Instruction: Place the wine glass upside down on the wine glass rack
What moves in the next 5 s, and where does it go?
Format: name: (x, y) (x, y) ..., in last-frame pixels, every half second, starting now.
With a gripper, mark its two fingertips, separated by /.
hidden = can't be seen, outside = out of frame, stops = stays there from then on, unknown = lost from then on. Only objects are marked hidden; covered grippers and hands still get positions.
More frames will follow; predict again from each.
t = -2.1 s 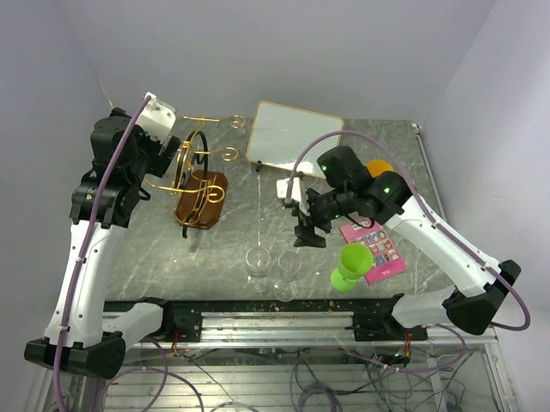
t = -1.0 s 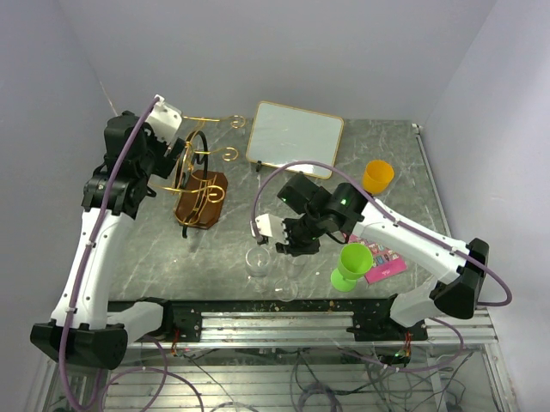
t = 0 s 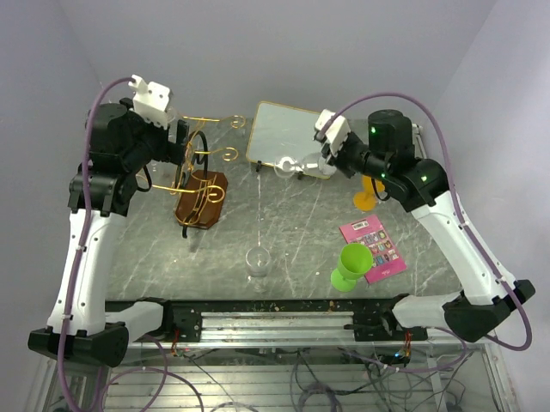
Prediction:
clear champagne flute: (310, 164) (289, 121) (279, 126) (278, 127) (275, 134) (257, 133) (253, 131) (248, 135) (238, 143) (231, 144) (232, 140)
robot's left gripper: (155, 124)/(188, 138) (205, 118)/(228, 126) (222, 119)/(237, 123) (229, 127)/(234, 128) (228, 130)/(228, 130) (204, 126)/(204, 126) (197, 103)/(197, 103) (226, 111)/(226, 111) (234, 127)/(234, 127) (227, 125)/(227, 125) (225, 122)/(225, 122)
robot's right gripper: (324, 154)/(325, 152) (312, 111)/(314, 110) (303, 115)/(304, 113) (302, 117)/(303, 115) (298, 126)/(305, 116) (316, 138)/(337, 111) (344, 171)/(366, 155) (359, 176)/(382, 163) (354, 180)/(376, 166) stops

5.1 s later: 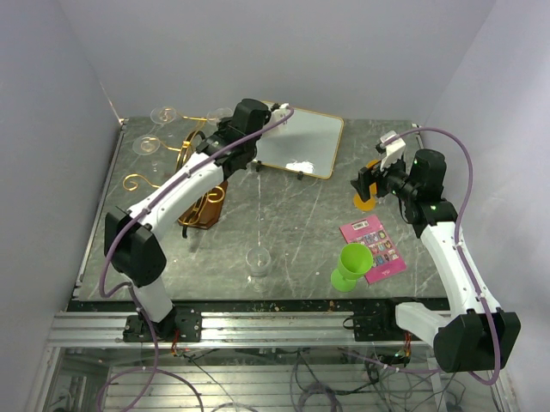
clear champagne flute: (232, 139) (233, 136) (235, 132) (237, 131) (242, 132) (246, 134) (246, 136) (243, 137) (242, 138) stops
robot's left gripper: (225, 120)/(225, 120) (226, 115)/(226, 115) (230, 112)/(230, 112) (232, 111)/(232, 111) (240, 112)/(240, 112) (246, 114)/(246, 114) (246, 115)/(246, 115) (244, 120)/(244, 120) (243, 120)/(244, 122) (242, 126)/(243, 129) (240, 118)/(246, 134)

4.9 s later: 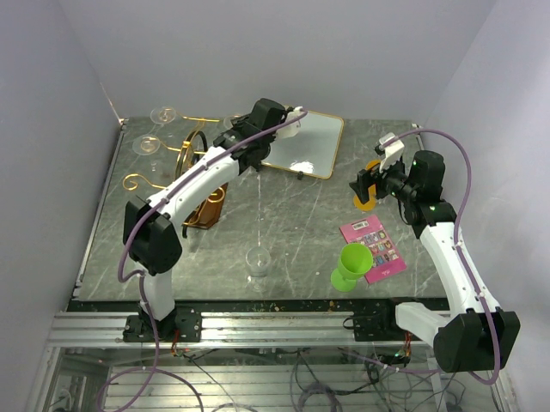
clear wide wine glass: (258, 264) (258, 264) (258, 264) (258, 264) (260, 264) (267, 259) (296, 190) (300, 118) (291, 115) (285, 116) (285, 119)
robot's left gripper: (240, 119)/(245, 132) (215, 104)/(239, 131) (141, 115)/(179, 127) (130, 114)/(168, 124) (137, 117)/(174, 128) (143, 117)/(179, 129) (164, 120)/(196, 130) (212, 119)/(234, 126) (237, 121)/(252, 125) (246, 122)/(252, 124) (247, 124)/(247, 124)
robot's right gripper: (351, 183)/(374, 167) (341, 182)/(360, 162) (271, 224)/(274, 196) (254, 258)/(251, 233) (257, 252)/(256, 249) (263, 248)/(263, 246) (307, 180)/(307, 179) (325, 109)/(327, 107) (315, 99)/(316, 98) (310, 104)/(312, 103) (310, 107)/(311, 106)

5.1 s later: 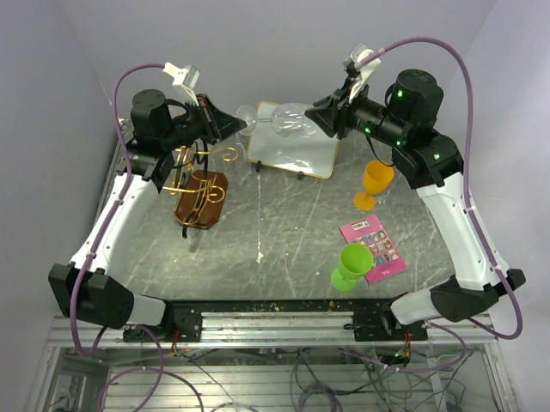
clear wide wine glass: (284, 120) (272, 120) (268, 140) (255, 160) (240, 175) (229, 179) (222, 181) (227, 176) (232, 174) (238, 173) (242, 174)
robot's left gripper: (246, 124)/(246, 124) (229, 120)/(229, 120) (226, 126)/(226, 126) (228, 140)/(228, 140) (219, 143)/(219, 143) (214, 147)/(214, 147) (212, 151)/(212, 151) (215, 145)/(215, 145) (220, 144)/(220, 144) (225, 144)/(225, 144) (231, 147)/(231, 147)
robot's right gripper: (306, 111)/(312, 104) (309, 121)/(324, 105) (340, 135)/(359, 121) (351, 167)/(368, 153) (332, 204)/(351, 180) stops

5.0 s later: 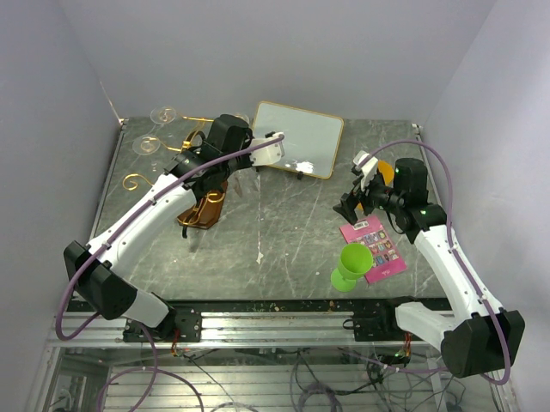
robot's left gripper: (231, 146)/(231, 146) (232, 148)/(232, 148) (228, 148)/(228, 148) (227, 153)/(227, 153) (227, 155)/(227, 155) (227, 157)/(227, 159) (227, 158)/(228, 164) (225, 155)/(229, 168) (220, 145)/(229, 173) (214, 142)/(227, 172) (213, 140)/(227, 171)
robot's right gripper: (334, 207)/(353, 183) (334, 207)/(353, 183) (334, 206)/(353, 183) (335, 206)/(354, 182) (335, 206)/(355, 182) (336, 206)/(355, 182) (336, 206)/(355, 182) (337, 205)/(356, 182) (347, 190)/(371, 170) (382, 167)/(407, 159) (384, 176)/(399, 172)

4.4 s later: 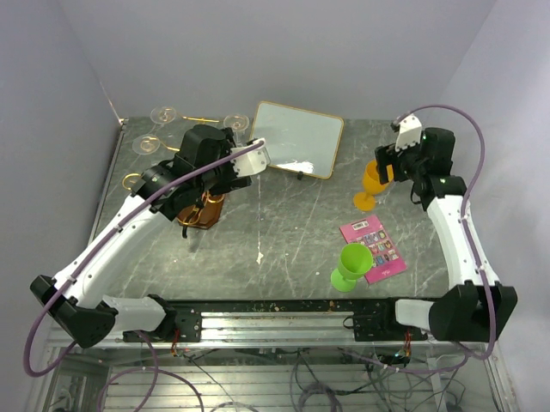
orange plastic goblet: (375, 182) (374, 182) (373, 183) (372, 178) (370, 142) (333, 127) (308, 122) (304, 126) (300, 130) (287, 138) (259, 156)
robot's left gripper: (214, 142)/(227, 173) (213, 140)/(227, 171) (214, 140)/(227, 171) (212, 139)/(227, 170) (198, 126)/(225, 152) (215, 127)/(243, 140) (241, 130)/(261, 135) (259, 135)/(265, 135) (263, 135)/(263, 135) (248, 133)/(248, 133) (215, 127)/(215, 127)
robot's right gripper: (378, 168)/(404, 158) (384, 177)/(401, 173) (386, 174)/(390, 173) (387, 167)/(388, 166) (390, 131)/(391, 131) (355, 106)/(356, 105) (334, 107)/(335, 106) (330, 109)/(330, 108) (328, 114)/(329, 111) (327, 124)/(340, 106) (329, 152)/(346, 128)

